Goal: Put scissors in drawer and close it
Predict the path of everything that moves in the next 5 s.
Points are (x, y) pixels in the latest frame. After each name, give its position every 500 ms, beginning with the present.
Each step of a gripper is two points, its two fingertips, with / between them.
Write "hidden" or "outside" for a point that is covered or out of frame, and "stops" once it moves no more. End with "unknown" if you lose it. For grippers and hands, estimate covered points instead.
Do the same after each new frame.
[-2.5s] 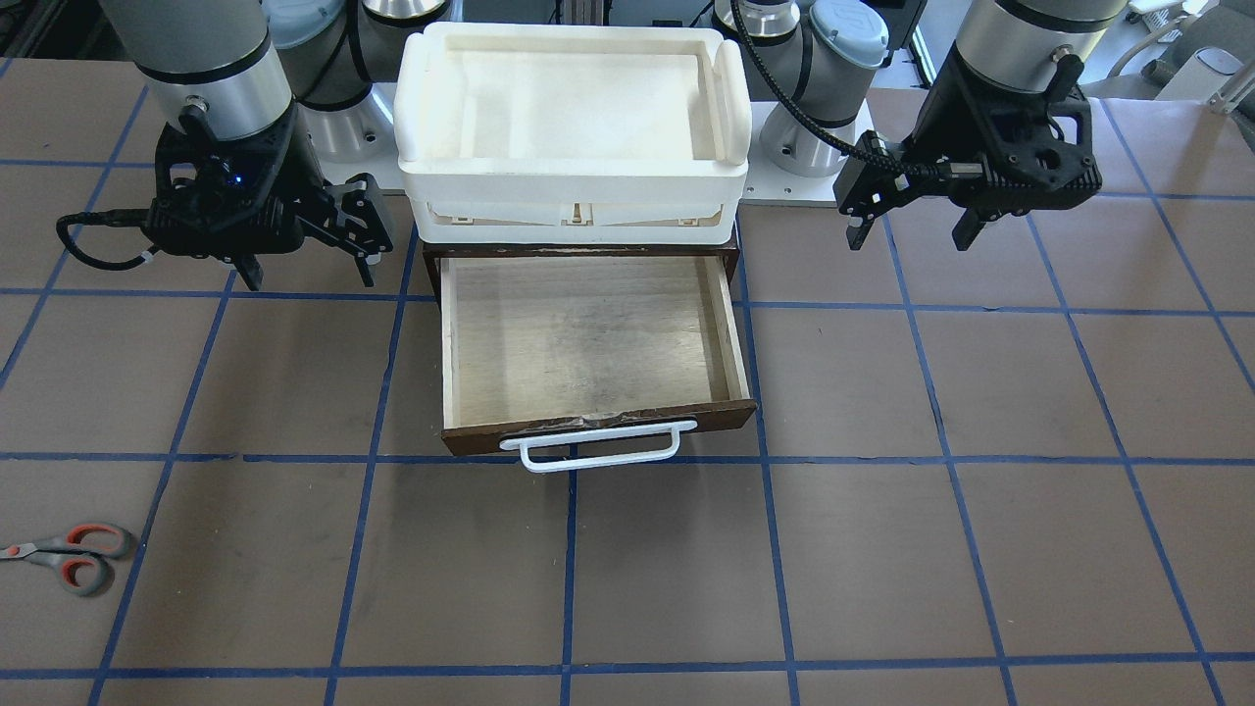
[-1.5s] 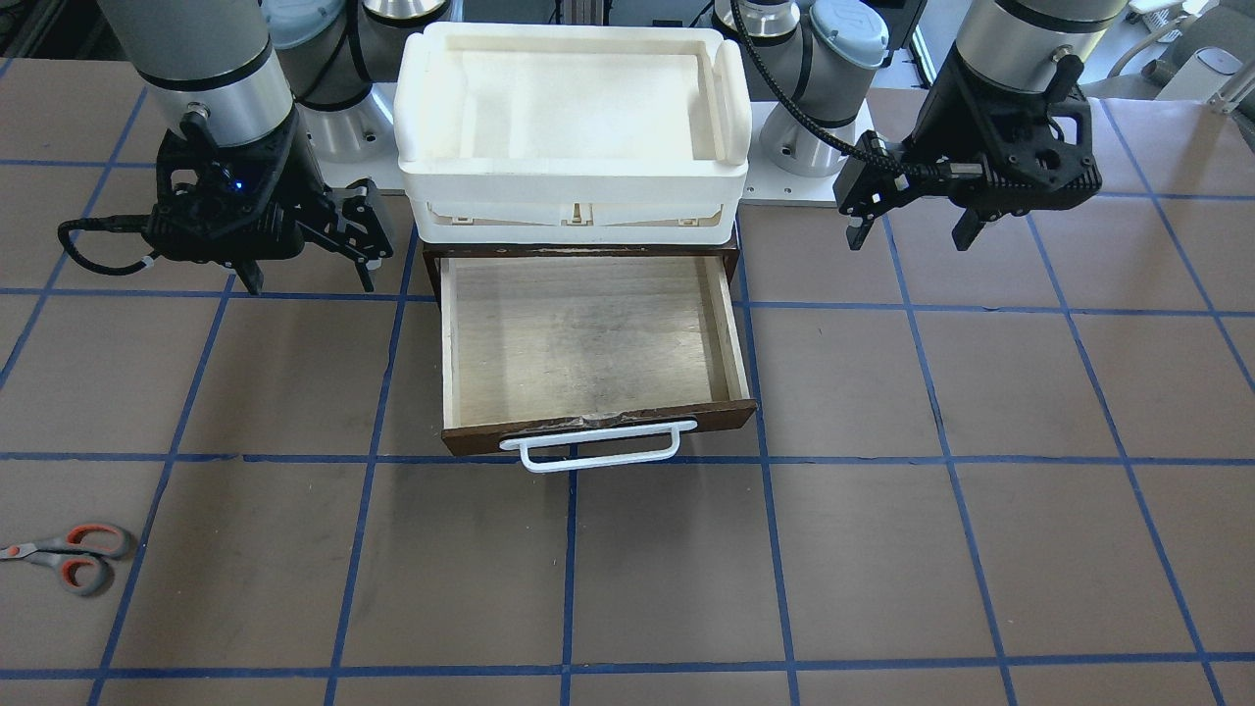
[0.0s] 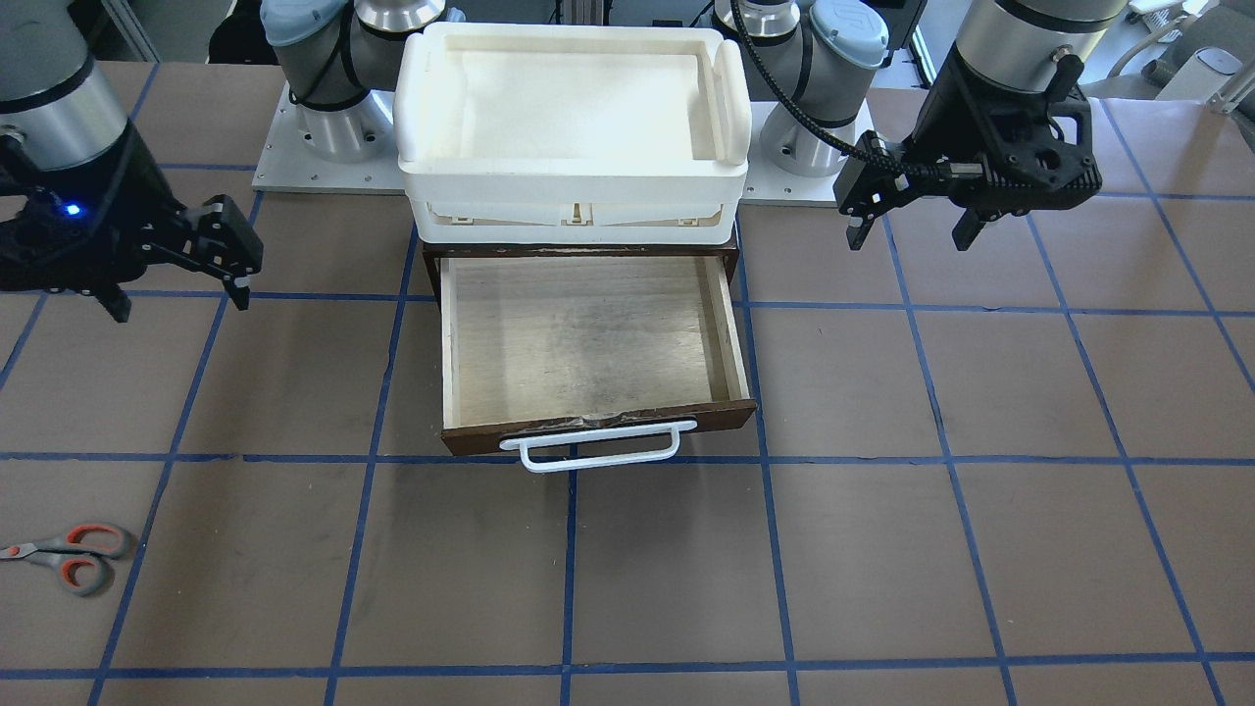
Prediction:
left gripper: (122, 320)/(243, 308) (58, 347)/(155, 337) (0, 373)/(73, 365) outside outside outside (0, 573)/(23, 510) (11, 585)/(36, 511) (19, 586)/(44, 515) (25, 579)/(48, 520) (29, 572)/(47, 526)

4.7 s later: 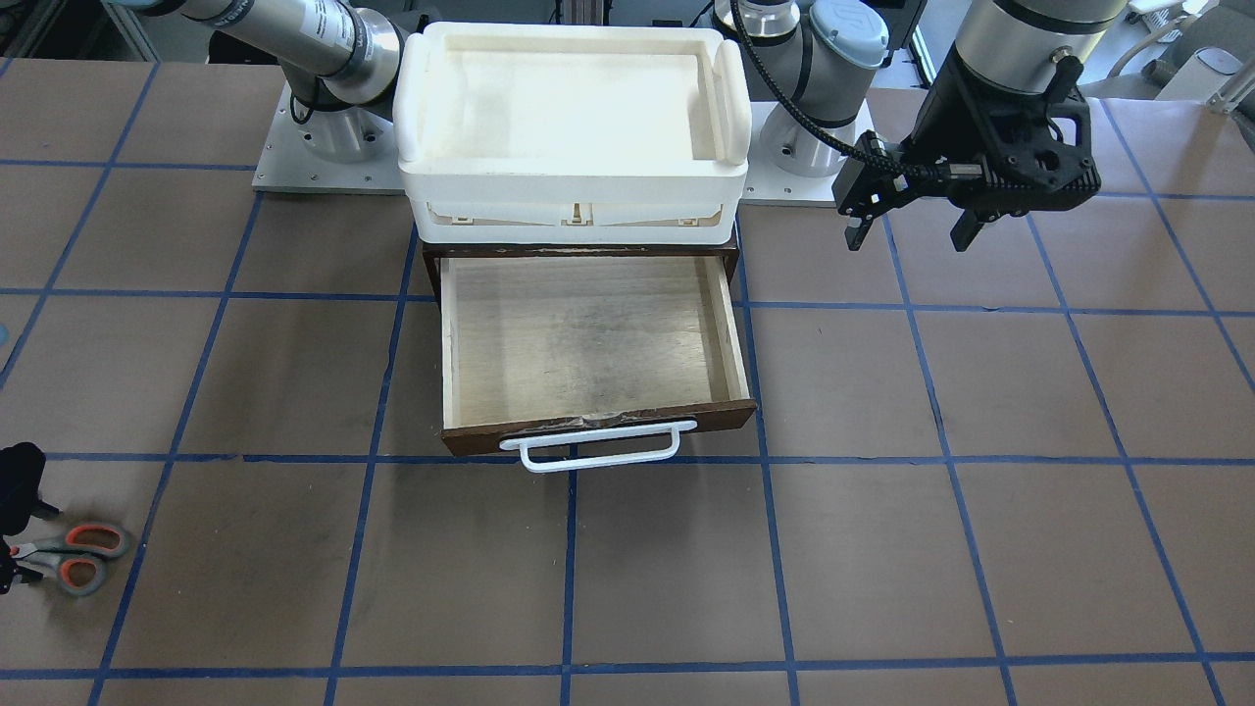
orange and grey scissors: (39, 557) (44, 553) (48, 548) (128, 514) (226, 472) (325, 430) (436, 396) (548, 362) (580, 361) (599, 366) (600, 367)
left gripper: (27, 577)/(49, 522) (29, 569)/(45, 528) (31, 562)/(42, 534) (104, 527)/(114, 502) (195, 485)/(205, 461) (288, 444)/(298, 420) (415, 410)/(420, 388) (541, 376)/(542, 356) (582, 373)/(580, 354) (606, 376)/(602, 359) (514, 380)/(545, 357)
right gripper: (853, 249)/(959, 249) (853, 249)/(959, 249) (853, 249)/(959, 249) (853, 249)/(959, 249) (853, 249)/(959, 249) (853, 249)/(959, 249) (853, 249)/(959, 249) (853, 249)/(959, 249) (853, 249)/(959, 249) (853, 249)/(959, 249) (832, 293)/(942, 294)

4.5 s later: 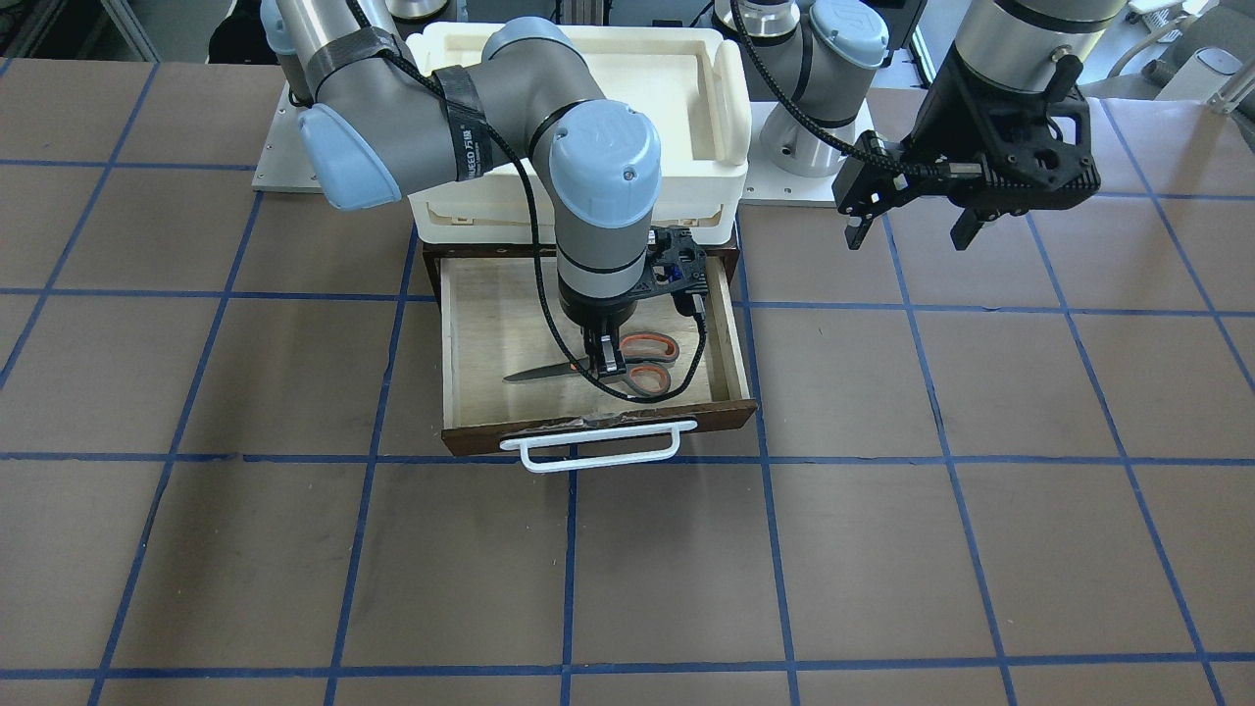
left gripper: (608, 377)/(604, 359) (506, 380)/(540, 357) (403, 384)/(476, 355) (301, 388)/(412, 353) (256, 348)/(371, 324) (212, 307)/(332, 294) (193, 280)/(314, 272) (199, 266)/(319, 258) (205, 253)/(324, 245) (217, 245)/(335, 235) (231, 238)/(349, 227)
right gripper: (853, 249)/(959, 249) (830, 296)/(941, 298) (808, 344)/(923, 348) (785, 391)/(904, 397) (758, 452)/(842, 455) (731, 513)/(777, 514) (703, 540)/(729, 540) (673, 534)/(696, 534) (643, 527)/(663, 527) (631, 507)/(650, 507) (625, 483)/(644, 483)

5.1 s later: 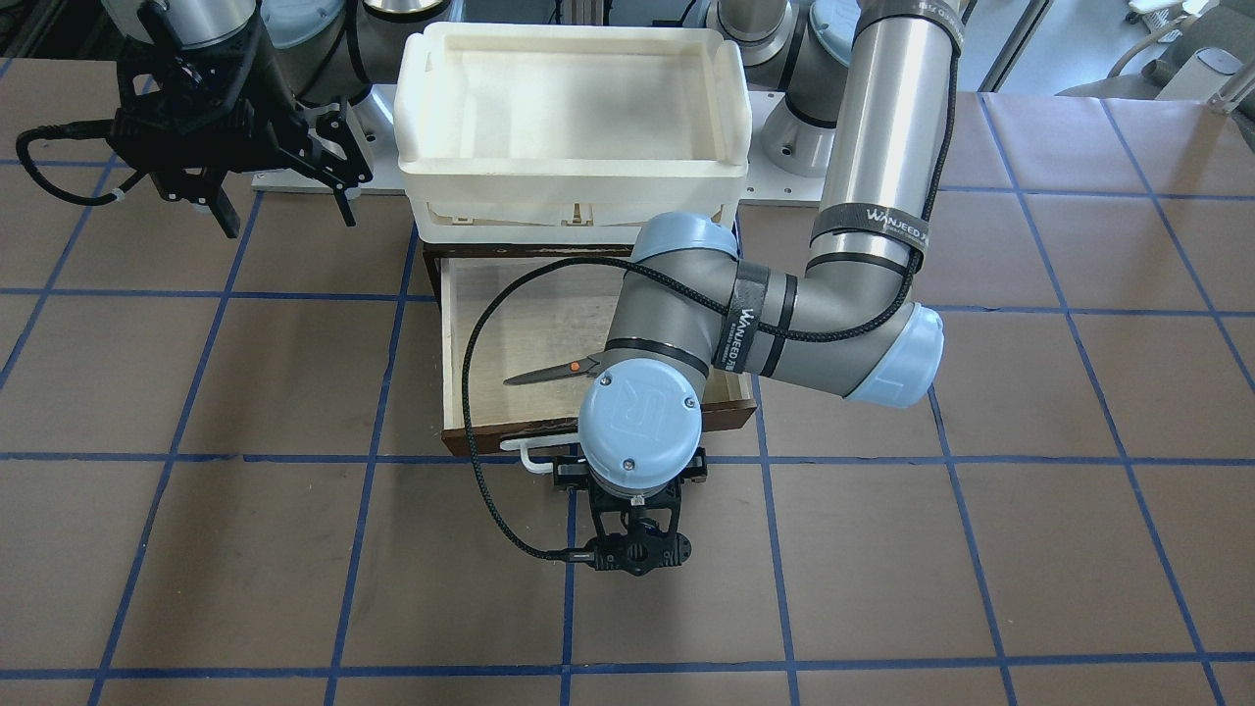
orange and grey scissors: (600, 367) (596, 354) (595, 332) (594, 321) (593, 319) (593, 317) (592, 312) (592, 295) (591, 285) (590, 280) hidden
wooden drawer with white handle: (592, 353) (590, 341) (589, 321) (588, 310) (587, 308) (587, 305) (586, 300) (584, 285) (584, 277) (584, 269) (582, 260)
right gripper: (624, 479)/(643, 479) (618, 459)/(638, 459) (616, 433)/(636, 433) (609, 417)/(629, 417) (597, 412)/(617, 412) (585, 407)/(604, 407) (578, 400)/(598, 400) (581, 379)/(600, 379) (584, 367)/(604, 367) (587, 355)/(607, 355) (588, 342)/(608, 342)

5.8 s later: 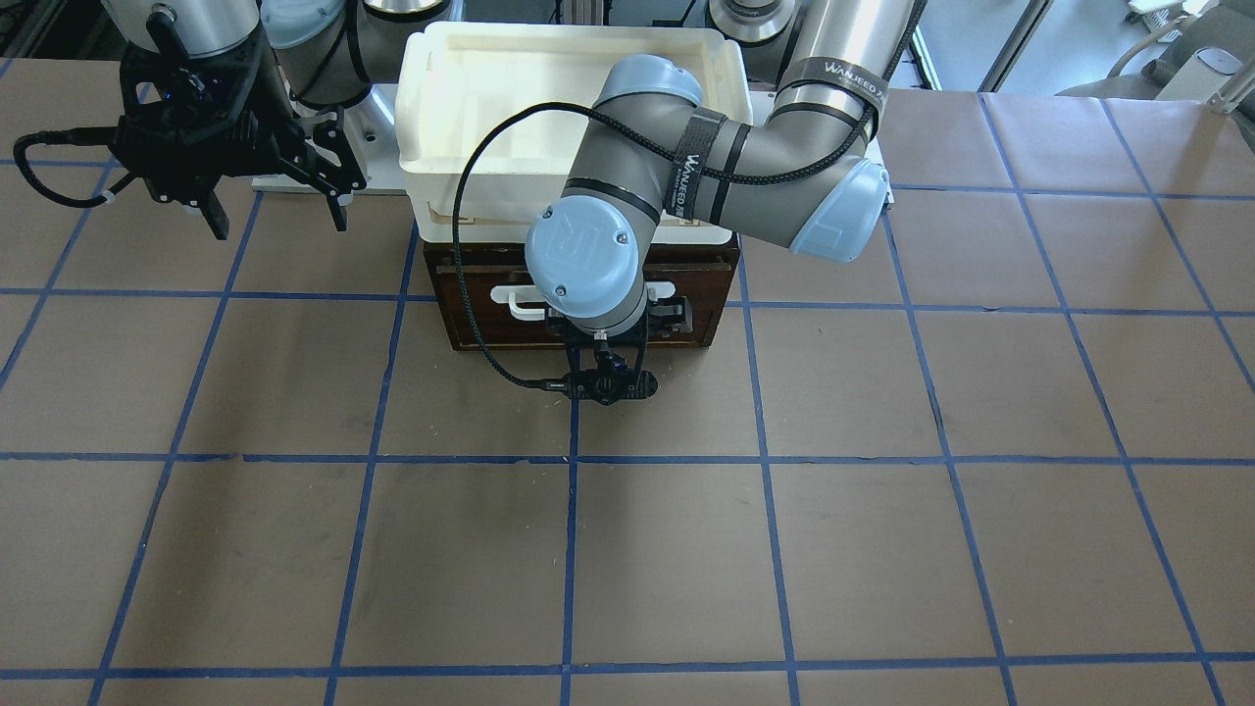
right gripper: (590, 322)/(610, 322) (591, 318)/(611, 318) (594, 315)/(613, 315) (613, 328)/(635, 328) (633, 341)/(657, 341) (654, 351)/(684, 350) (721, 304)/(798, 293) (769, 271)/(874, 253) (790, 256)/(893, 239) (810, 241)/(911, 225) (817, 235)/(917, 220)

